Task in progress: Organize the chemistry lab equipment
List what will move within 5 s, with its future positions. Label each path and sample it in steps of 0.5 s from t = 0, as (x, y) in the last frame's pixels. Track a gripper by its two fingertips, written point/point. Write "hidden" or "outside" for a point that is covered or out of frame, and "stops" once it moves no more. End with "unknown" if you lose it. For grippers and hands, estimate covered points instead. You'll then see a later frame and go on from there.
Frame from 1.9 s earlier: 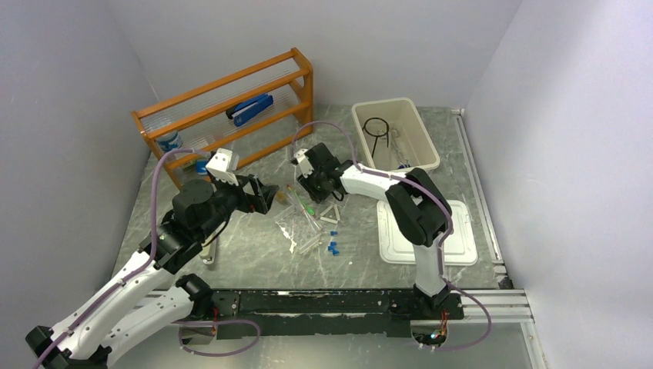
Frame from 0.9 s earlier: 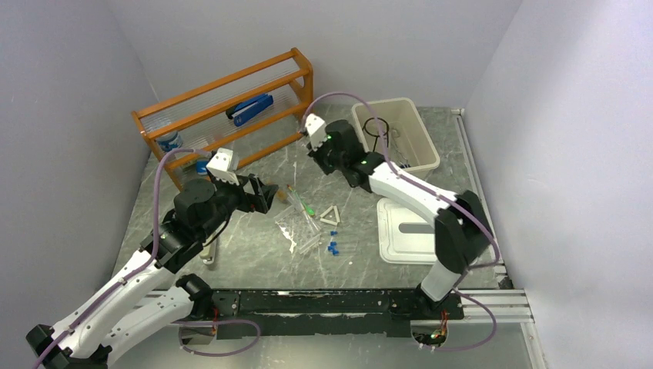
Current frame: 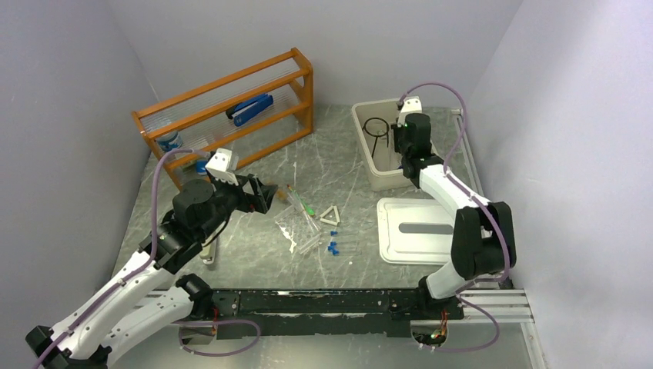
clear plastic pipettes: (304, 211) (304, 211) (304, 211) (304, 211) (304, 211) (304, 211) (304, 211) (303, 211) (308, 204) (314, 194) (314, 188)
robot's left gripper: (248, 177)/(276, 185) (249, 178)/(277, 186) (252, 179)/(279, 186) (253, 180)/(280, 187) (251, 179)/(279, 186) (232, 183)/(261, 183) (219, 184)/(249, 180) stops
robot's right gripper: (403, 134)/(403, 134) (403, 149)/(403, 149) (399, 151)/(399, 151) (396, 150)/(401, 150) (398, 137)/(410, 138) (325, 168)/(340, 167) (296, 210)/(308, 207) (298, 209)/(302, 207) (295, 193)/(298, 192) (310, 174)/(313, 173) (335, 166)/(337, 165)

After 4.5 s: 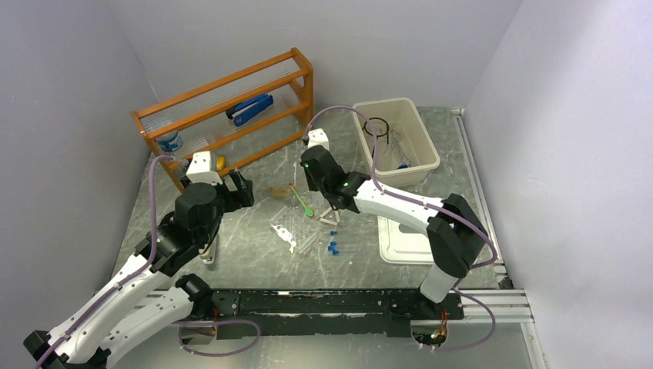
clear plastic pipettes: (314, 194) (314, 188) (364, 149) (395, 146) (393, 152) (390, 152) hidden (390, 152) stops
brown test tube brush: (294, 192) (297, 205) (295, 205) (295, 205) (295, 205) (295, 205) (295, 205) (295, 205) (295, 204) (299, 191) (319, 143)
robot's right gripper: (311, 174)/(314, 173) (335, 166)/(338, 165) (373, 129)/(376, 128) (406, 130)/(409, 130) (399, 145)/(405, 145) (396, 129)/(410, 129) (333, 165)/(346, 160) (317, 213)/(322, 209) (312, 210)/(315, 208) (312, 205)/(312, 205) (328, 164)/(328, 164)

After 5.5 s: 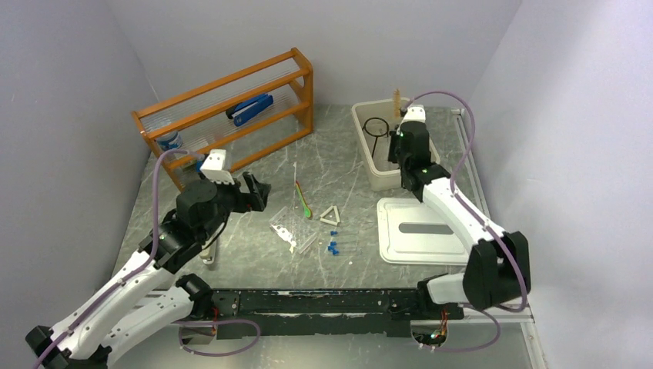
brown test tube brush: (397, 120) (402, 137) (401, 145) (401, 145) (401, 145) (401, 145) (401, 145) (401, 145) (401, 145) hidden hidden
green-tipped spatula set: (303, 201) (303, 201) (303, 201) (303, 201) (303, 201) (303, 201) (303, 200) (306, 192) (336, 145) (397, 142) (398, 149)
robot's left gripper: (241, 182)/(269, 185) (265, 183)/(288, 194) (267, 184)/(289, 195) (264, 183)/(288, 192) (246, 183)/(273, 188) (237, 182)/(265, 184) (234, 181)/(263, 183) (228, 175)/(259, 177) (242, 173)/(271, 177) (249, 166)/(276, 174) (254, 168)/(280, 178)
robot's right gripper: (396, 144)/(396, 144) (404, 155)/(404, 155) (403, 153)/(414, 153) (372, 134)/(388, 135) (297, 199)/(312, 195) (298, 205)/(309, 202) (301, 201)/(307, 200) (303, 196)/(304, 196) (337, 141)/(337, 141) (400, 140)/(401, 140) (403, 151)/(403, 151)

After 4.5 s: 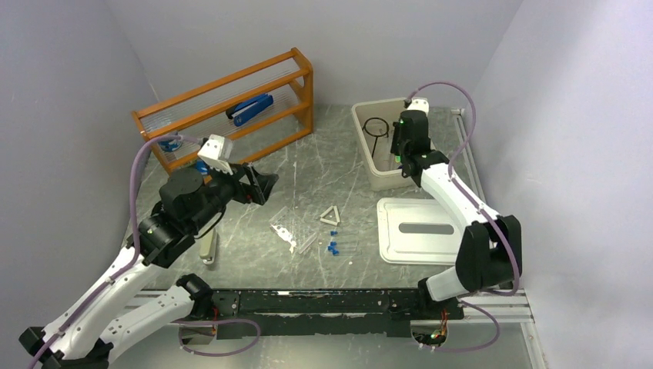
green-tipped spatula set: (397, 142) (398, 149) (392, 153) hidden (390, 154) (390, 154) hidden hidden (390, 154) (390, 154) hidden
white clay triangle: (331, 216) (331, 216) (331, 216) (331, 216) (331, 216) (329, 216) (348, 192) (374, 161) (394, 151) (383, 158) (380, 162)
robot's right gripper: (399, 140)/(399, 140) (403, 151)/(403, 151) (396, 142)/(406, 143) (369, 133)/(383, 134) (330, 204)/(343, 201) (331, 216)/(338, 214) (334, 202)/(334, 201) (363, 160)/(363, 160) (404, 147)/(405, 147) (389, 155)/(389, 155) (382, 157)/(382, 157)

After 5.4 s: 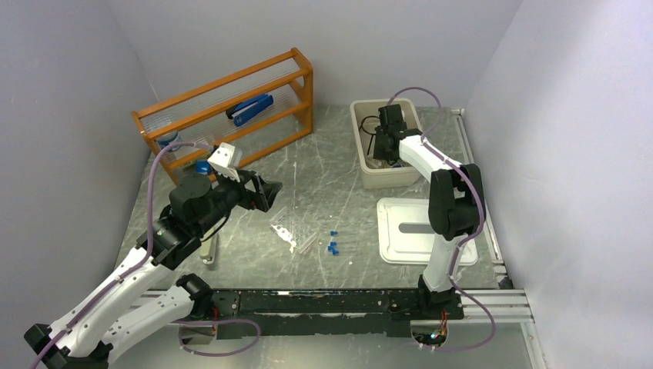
blue-capped test tube: (343, 233) (343, 233) (343, 233) (343, 233) (340, 229) (334, 221) hidden hidden hidden (307, 180) (300, 189)
robot's left gripper: (254, 173)/(280, 183) (254, 173)/(281, 183) (253, 176)/(279, 185) (253, 177)/(279, 186) (252, 176)/(279, 185) (251, 176)/(278, 185) (251, 176)/(278, 185) (251, 177)/(278, 185) (252, 179)/(279, 186) (270, 176)/(294, 183) (289, 180)/(301, 180)
robot's right gripper: (377, 157)/(383, 157) (381, 142)/(394, 144) (355, 199)/(371, 196) (352, 231)/(368, 228) (347, 233)/(362, 229) (332, 223)/(349, 217) (326, 222)/(341, 214) (324, 217)/(330, 213) (329, 216)/(332, 215) (309, 183)/(311, 182) (299, 194)/(300, 192)

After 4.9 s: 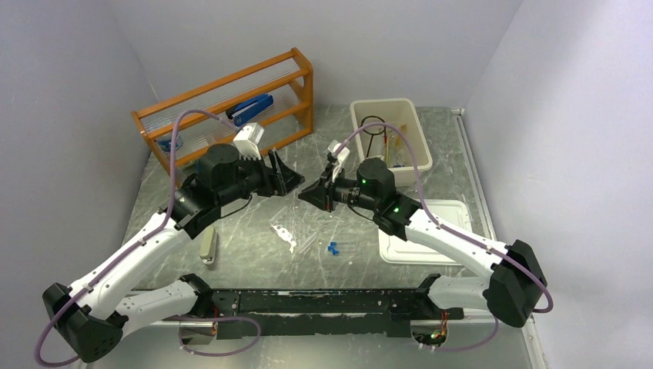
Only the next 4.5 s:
robot's left gripper: (286, 177)/(303, 178) (294, 185)/(298, 185) (283, 182)/(284, 182) (280, 196)/(281, 196) (272, 203)/(274, 203) (269, 211)/(271, 212) (269, 208)/(270, 208) (273, 206)/(274, 206) (273, 211)/(274, 211) (270, 214)/(274, 214)
robot's right gripper: (300, 194)/(301, 192) (297, 194)/(298, 192) (298, 197)/(310, 186) (317, 210)/(331, 205) (318, 215)/(332, 211) stops

